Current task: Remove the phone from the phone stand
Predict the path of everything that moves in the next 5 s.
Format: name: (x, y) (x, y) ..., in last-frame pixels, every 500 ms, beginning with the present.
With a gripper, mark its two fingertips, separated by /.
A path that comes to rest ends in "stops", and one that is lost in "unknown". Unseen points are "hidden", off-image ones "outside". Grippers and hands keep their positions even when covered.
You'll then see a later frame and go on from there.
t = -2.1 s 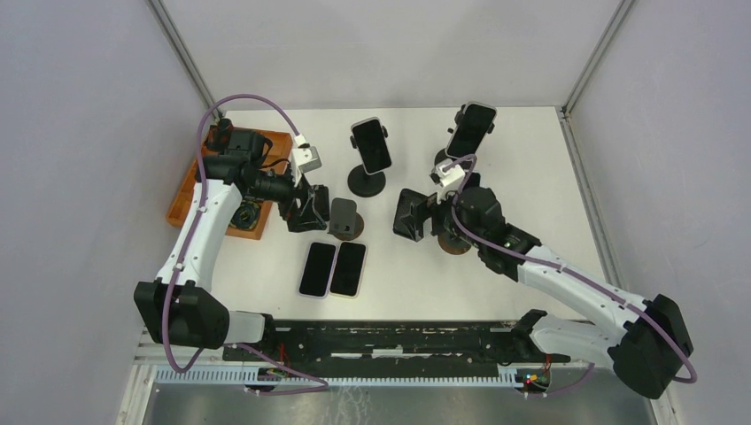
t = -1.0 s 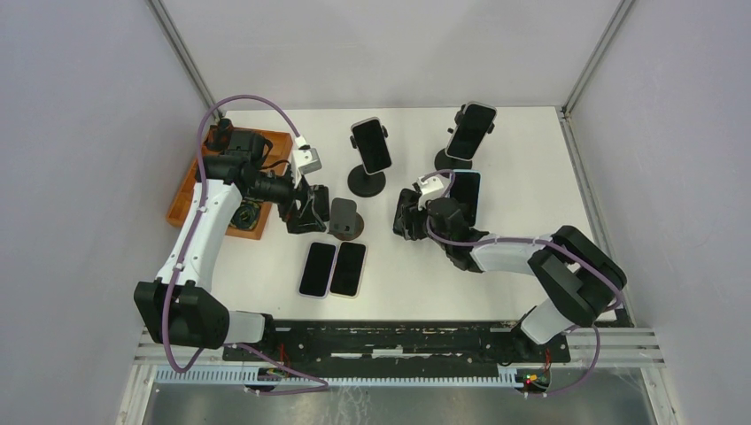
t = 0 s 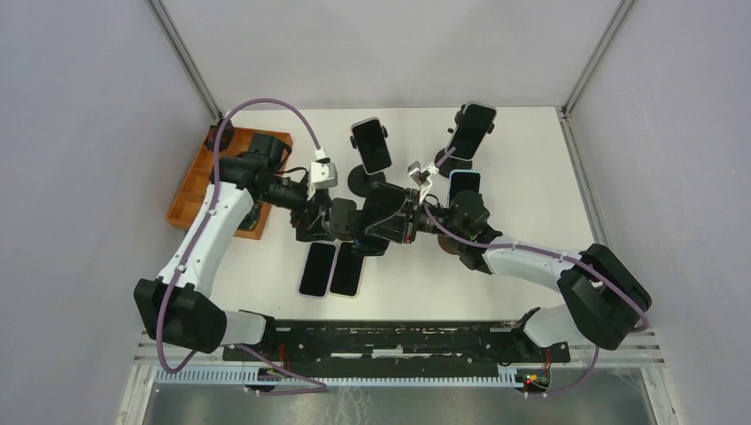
black phone: (383, 209) (379, 207) (376, 204) (375, 204) (376, 206) (385, 208) (396, 219) (395, 268) (386, 274) stops
small black folding stand: (372, 234) (363, 234) (352, 234) (348, 232) (345, 230) stops
robot's left gripper: (333, 206)/(335, 237) (345, 195)/(345, 229) (348, 204)/(348, 224) (346, 215)/(346, 218) stops
robot's right gripper: (366, 228)/(367, 226) (362, 234)/(361, 231) (352, 228)/(350, 225) (354, 222)/(350, 217) (365, 220)/(365, 214) (376, 217)/(376, 215) (388, 224)/(389, 222) (394, 282)/(395, 282) (377, 276)/(395, 271) (378, 249)/(396, 235) (348, 243)/(351, 231)

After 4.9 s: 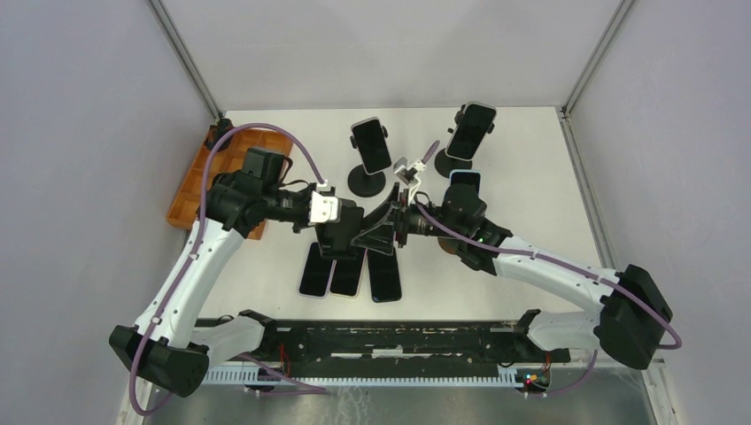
small black folding stand: (340, 230) (341, 234) (372, 221) (384, 219) (391, 219) stops
phone in light blue case: (462, 198) (462, 198) (462, 198) (462, 198) (462, 198) (462, 198) (462, 198) (462, 198) (459, 197) (451, 194) (434, 187)
grey stand with round wooden base: (458, 223) (458, 223) (458, 223) (458, 223) (458, 223) (458, 223) (458, 223) (458, 223) (453, 223) (443, 221) (420, 213)
robot's left gripper: (341, 216)/(341, 219) (343, 211)/(342, 222) (336, 194)/(334, 234) (333, 195)/(332, 234) (333, 197)/(331, 236) (334, 197)/(332, 236) (333, 199)/(332, 238) (334, 199)/(333, 238) (335, 199)/(333, 238) (337, 201)/(335, 240) (350, 201)/(354, 235)
robot's right gripper: (352, 240)/(357, 224) (346, 238)/(346, 238) (379, 220)/(379, 220) (385, 229)/(385, 229) (389, 222)/(389, 222) (388, 222)/(403, 206) (436, 188)/(465, 174) (460, 197)/(485, 194) (453, 200)/(464, 199) (450, 201)/(452, 201) (423, 197)/(424, 196)

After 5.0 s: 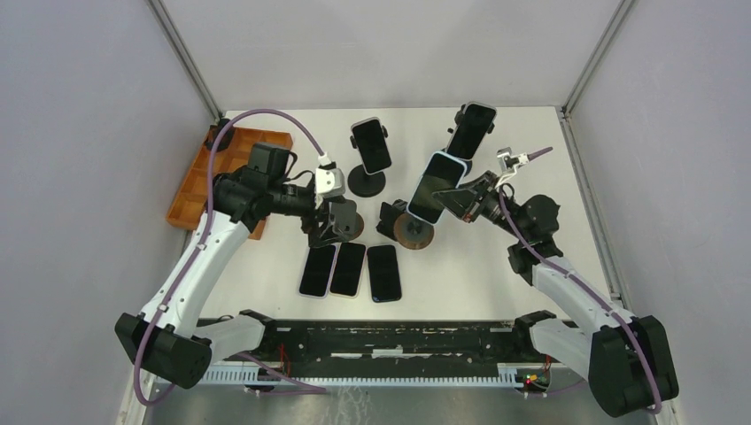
phone in light blue case: (435, 187) (409, 187) (400, 188) (399, 190) (400, 192) (419, 215) (431, 238) (428, 256) (424, 272) stops
grey stand with round wooden base: (421, 212) (388, 218) (371, 219) (363, 217) (356, 216) (356, 210) (357, 207) (357, 206) (357, 205) (360, 208) (369, 214)
robot's left gripper: (347, 203)/(350, 238) (357, 194)/(361, 225) (363, 198)/(365, 227) (366, 218)/(366, 223) (364, 224)/(364, 225) (361, 219)/(361, 220) (360, 213)/(360, 214) (360, 212)/(360, 212) (360, 212)/(360, 213) (361, 214)/(361, 215) (360, 221)/(360, 222)
robot's right gripper: (431, 193)/(433, 192) (408, 192)/(407, 190) (389, 191)/(388, 189) (379, 187)/(378, 185) (383, 181)/(380, 178) (418, 184)/(417, 183) (416, 233)/(418, 233) (414, 265)/(416, 265) (411, 235)/(434, 234) (401, 197)/(413, 185) (369, 191)/(369, 184)

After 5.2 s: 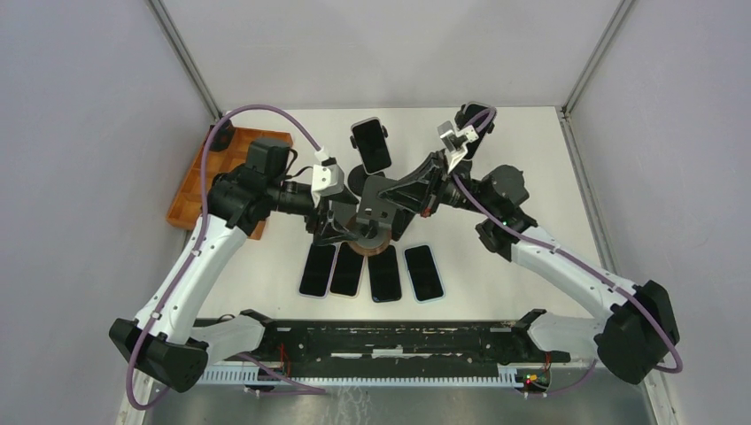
grey stand with round wooden base: (373, 217) (433, 214) (446, 217) stops
black phone with pale edge: (371, 146) (371, 146) (371, 146) (371, 146) (371, 146) (371, 146) (371, 146) (370, 143) (370, 134) (364, 125) (344, 124)
black clamp stand with round base: (368, 164) (368, 164) (368, 164) (368, 164) (368, 164) (368, 164) (368, 164) (368, 161) (365, 153) (351, 148) (332, 151)
robot's left gripper: (359, 203)/(359, 236) (354, 188)/(360, 221) (343, 184)/(354, 214) (339, 181)/(352, 210) (325, 164)/(342, 189) (322, 165)/(339, 190) (323, 176)/(338, 203) (324, 176)/(338, 203) (316, 165)/(332, 191) (317, 150)/(332, 174) (322, 147)/(334, 172)
robot's right gripper: (379, 190)/(379, 190) (433, 197)/(433, 197) (439, 199)/(439, 199) (435, 197)/(455, 178) (394, 146)/(411, 119) (369, 133)/(385, 110) (362, 134)/(375, 112) (363, 128)/(365, 125) (375, 100)/(376, 99) (363, 106)/(363, 105) (348, 90)/(348, 89)

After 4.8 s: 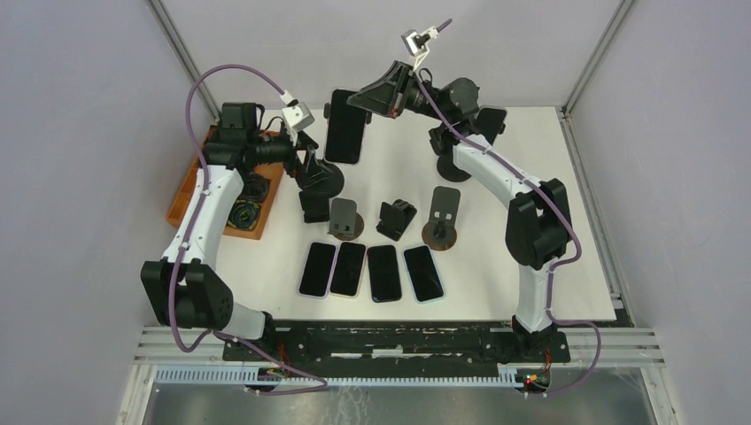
black phone with pale edge: (345, 126) (340, 134) (334, 149) (332, 175) (328, 193) (334, 201) (339, 205) (349, 188) (366, 181) (412, 218) (458, 255)
black clamp stand with round base: (334, 151) (325, 161) (316, 176) (314, 196) (315, 208) (318, 215) (322, 220) (322, 222) (322, 223) (317, 215) (311, 207)
robot's left gripper: (319, 147)/(333, 172) (327, 142)/(335, 166) (330, 158)/(332, 166) (326, 190)/(326, 198) (327, 199)/(327, 207) (330, 204)/(329, 212) (332, 211)/(331, 220) (337, 210)/(336, 219) (330, 223)/(328, 232) (322, 223)/(320, 232) (326, 202)/(326, 210)
robot's right gripper: (348, 98)/(348, 97) (340, 97)/(340, 95) (335, 116)/(334, 115) (348, 141)/(344, 135) (335, 169)/(331, 153) (328, 183)/(326, 177) (332, 179)/(331, 176) (345, 172)/(343, 169) (368, 135)/(367, 132) (408, 107)/(408, 103) (449, 226)/(452, 225)

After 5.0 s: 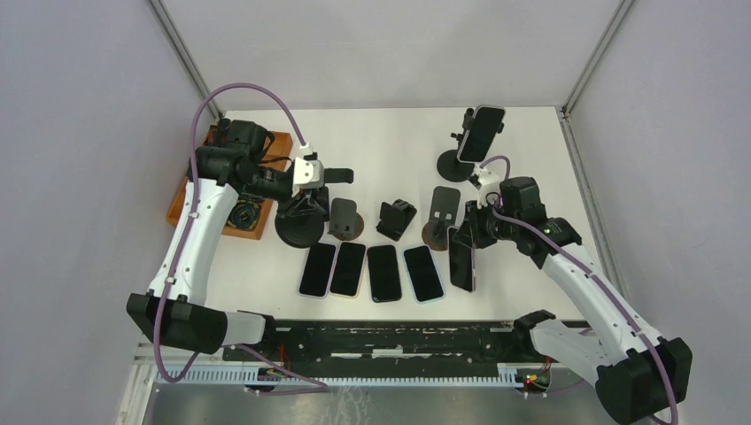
black phone with pale edge: (461, 258) (461, 272) (457, 278) (450, 281) stops
black clamp stand with round base: (311, 207) (311, 206) (314, 202) (315, 198) (318, 201) (321, 216) (330, 205) (343, 179) (361, 151) (371, 161) (373, 160)
robot's left gripper: (326, 202)/(326, 211) (328, 200)/(327, 209) (329, 197)/(329, 205) (331, 192)/(331, 200) (334, 194)/(334, 203) (334, 215)/(332, 224) (332, 217)/(331, 225) (332, 169)/(337, 204) (321, 158)/(334, 189) (322, 162)/(336, 192) (326, 167)/(338, 197)
robot's right gripper: (454, 237)/(458, 235) (452, 250)/(462, 248) (461, 256)/(479, 254) (448, 273)/(463, 273) (417, 212)/(435, 205) (337, 184)/(347, 169) (332, 189)/(334, 186) (357, 149)/(361, 146) (366, 121)/(371, 119) (366, 135)/(375, 132) (397, 81)/(424, 70)

